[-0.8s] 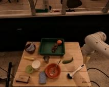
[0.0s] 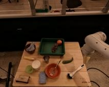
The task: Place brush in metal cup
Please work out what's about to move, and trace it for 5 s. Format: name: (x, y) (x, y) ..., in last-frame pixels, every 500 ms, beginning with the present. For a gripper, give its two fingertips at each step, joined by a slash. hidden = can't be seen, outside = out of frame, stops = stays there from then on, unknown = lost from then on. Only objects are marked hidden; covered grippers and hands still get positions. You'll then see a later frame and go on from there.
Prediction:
robot's right gripper: (85, 64)/(82, 51) (85, 64)/(82, 51) (84, 66)/(81, 53) (84, 68)/(80, 56) (84, 71)/(79, 59) (84, 74)/(78, 62) (85, 76)/(78, 64) (84, 77)/(77, 65) (84, 78)/(76, 67) (84, 79)/(75, 67) (83, 79)/(74, 68)

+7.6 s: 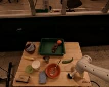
white dish brush with black bristles: (75, 72) (75, 72) (75, 72) (75, 72) (75, 72) (75, 72) (74, 71) (72, 70) (71, 69) (69, 68) (68, 67)
robot's right gripper: (82, 78)/(73, 68) (82, 78)/(73, 69) (82, 78)/(73, 69) (82, 78)/(73, 68) (82, 78)/(73, 69) (80, 77)/(74, 70) (77, 74)/(76, 73) (77, 72)/(77, 71) (76, 69)/(75, 68) (72, 65)/(71, 65) (71, 66)/(70, 65)

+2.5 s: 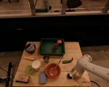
white dish brush with black bristles: (75, 72) (74, 71) (72, 70) (71, 69) (69, 68) (68, 67) (66, 66) (65, 65) (63, 64) (62, 63) (61, 62)
robot's right gripper: (80, 77)/(74, 70) (77, 74)/(76, 73) (77, 72)/(77, 71) (76, 69)/(75, 68) (72, 65)/(71, 65) (71, 66)/(70, 65) (72, 67)/(67, 64) (68, 66)/(66, 64) (64, 64)/(63, 64) (61, 61)/(60, 61) (60, 59)/(59, 59)

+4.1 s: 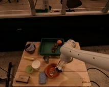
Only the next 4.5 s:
white dish brush with black bristles: (63, 64) (62, 63) (60, 61) (59, 60) (57, 59) (56, 57) (55, 56) (53, 55) (52, 53) (51, 52)
robot's right gripper: (64, 64)/(62, 63) (61, 61)/(60, 61) (60, 59)/(59, 58) (59, 57)/(58, 56) (57, 55)/(56, 54) (57, 54)/(55, 53) (55, 53)/(54, 52) (55, 52)/(54, 52) (54, 52)/(53, 51) (51, 53)/(50, 52)

